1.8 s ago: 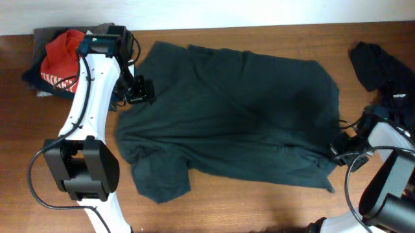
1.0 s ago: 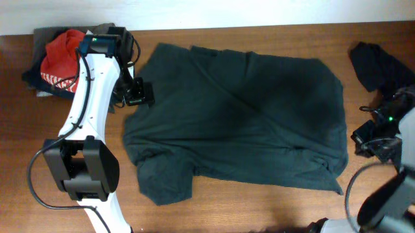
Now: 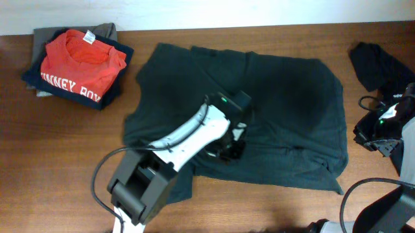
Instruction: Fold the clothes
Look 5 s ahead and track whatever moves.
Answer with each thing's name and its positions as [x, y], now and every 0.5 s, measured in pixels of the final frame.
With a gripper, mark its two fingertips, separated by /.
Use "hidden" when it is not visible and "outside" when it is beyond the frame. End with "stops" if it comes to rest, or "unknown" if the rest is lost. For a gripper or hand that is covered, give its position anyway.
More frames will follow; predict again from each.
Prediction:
robot's left gripper: [227, 163]/[227, 163] [230, 171]/[230, 171] [225, 177]/[225, 177] [220, 188]/[220, 188] [213, 196]/[213, 196] [212, 185]/[214, 185] [208, 181]/[219, 183] [207, 180]/[218, 183] [207, 180]/[218, 183] [206, 180]/[220, 183] [204, 177]/[218, 181]
robot's right gripper: [355, 139]/[357, 140] [352, 139]/[353, 140] [351, 141]/[352, 142] [351, 141]/[352, 142] [351, 141]/[352, 142] [351, 139]/[352, 141] [339, 139]/[339, 139] [332, 155]/[333, 155] [334, 155]/[334, 155] [342, 140]/[342, 140] [349, 136]/[349, 136]

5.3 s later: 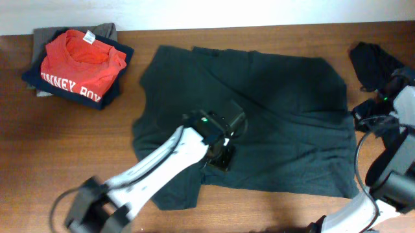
robot's left gripper: [207, 157]/[226, 164] [166, 143]/[201, 147] [125, 170]/[164, 163] [138, 183]/[173, 175] [137, 200]/[169, 187] [142, 209]/[169, 196] [147, 209]/[169, 199] [151, 209]/[168, 201] [160, 204]/[160, 204] stops
robot's right gripper: [357, 128]/[357, 128] [367, 104]/[389, 129] [351, 140]/[374, 162] [330, 166]/[355, 190] [323, 171]/[347, 194] [324, 169]/[347, 193] [323, 169]/[347, 193] [322, 169]/[346, 192] [319, 172]/[341, 196] [327, 169]/[346, 195] [343, 166]/[358, 195]

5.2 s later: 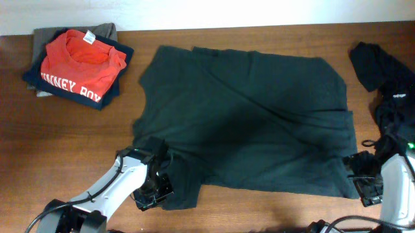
dark green t-shirt: [241, 122] [241, 122] [241, 122] [241, 122] [241, 122] [241, 122] [241, 123] [241, 123] [242, 119] [243, 115] [243, 107]
robot's left gripper: [161, 203]/[161, 203] [162, 203]/[162, 203] [162, 203]/[162, 203] [162, 203]/[162, 203] [162, 203]/[162, 203] [162, 204]/[162, 204] [161, 203]/[161, 203] [160, 196]/[160, 196] [158, 175]/[158, 175] [158, 145]/[158, 145] [158, 127]/[158, 127]
robot's right gripper: [349, 171]/[363, 199] [354, 177]/[366, 206] [348, 185]/[357, 210] [349, 184]/[357, 207] [346, 186]/[354, 208] [347, 186]/[351, 199] [347, 189]/[348, 191] [352, 194]/[352, 194] [361, 185]/[361, 186] [362, 180]/[362, 180] [358, 162]/[358, 162]

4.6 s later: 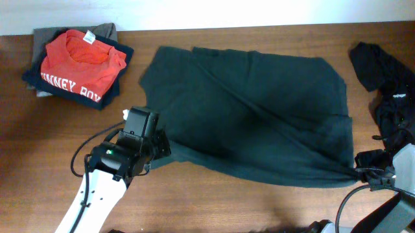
dark green t-shirt: [243, 115] [243, 106] [243, 104] [242, 102] stops
robot's left gripper: [157, 142]/[157, 142] [159, 124]/[159, 124] [152, 112]/[152, 112] [149, 110]/[149, 110] [150, 106]/[152, 105] [136, 110]/[165, 102] [138, 115]/[169, 109] [162, 129]/[185, 122] [152, 124]/[173, 114] [157, 120]/[176, 112] [159, 115]/[174, 108]
robot's right gripper: [362, 179]/[362, 179] [356, 156]/[356, 156] [351, 142]/[351, 142] [350, 139]/[350, 139] [346, 124]/[346, 125] [335, 118]/[343, 133] [359, 111]/[375, 138] [322, 123]/[349, 145] [295, 126]/[325, 141] [290, 128]/[319, 140] [290, 127]/[319, 139]

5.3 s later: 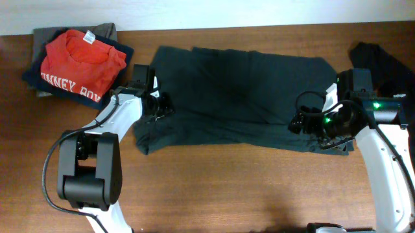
robot's left gripper: [161, 113]/[173, 108] [161, 114]/[170, 110] [162, 116]/[166, 114] [164, 117]/[164, 117] [164, 106]/[164, 106] [161, 107]/[163, 106] [160, 109]/[163, 108] [160, 110]/[163, 108] [163, 111]/[163, 111] [167, 111]/[167, 111] [169, 96]/[169, 96]

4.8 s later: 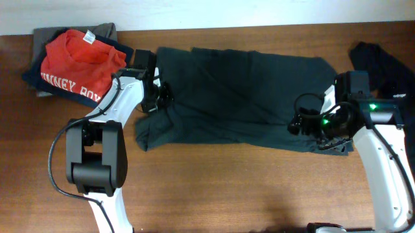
dark green t-shirt: [243, 100] [243, 99] [244, 98] [244, 98] [244, 98] [244, 98] [244, 98] [240, 100] [232, 104] [229, 104] [227, 105]
robot's left gripper: [168, 103]/[168, 103] [170, 85]/[170, 85] [162, 77]/[167, 75] [150, 103]/[175, 91] [142, 121]/[167, 111] [159, 131]/[169, 128] [156, 134]/[166, 132] [150, 135]/[159, 133] [134, 144]/[142, 141] [120, 154]/[130, 151] [103, 146]/[134, 133]
robot's right gripper: [288, 128]/[317, 140] [285, 135]/[314, 147] [285, 135]/[313, 147] [285, 133]/[313, 145] [277, 129]/[296, 136] [284, 141]/[284, 141] [305, 147]/[305, 147] [307, 148]/[307, 148] [323, 154]/[323, 154] [333, 149]/[334, 149] [303, 126]/[310, 129]

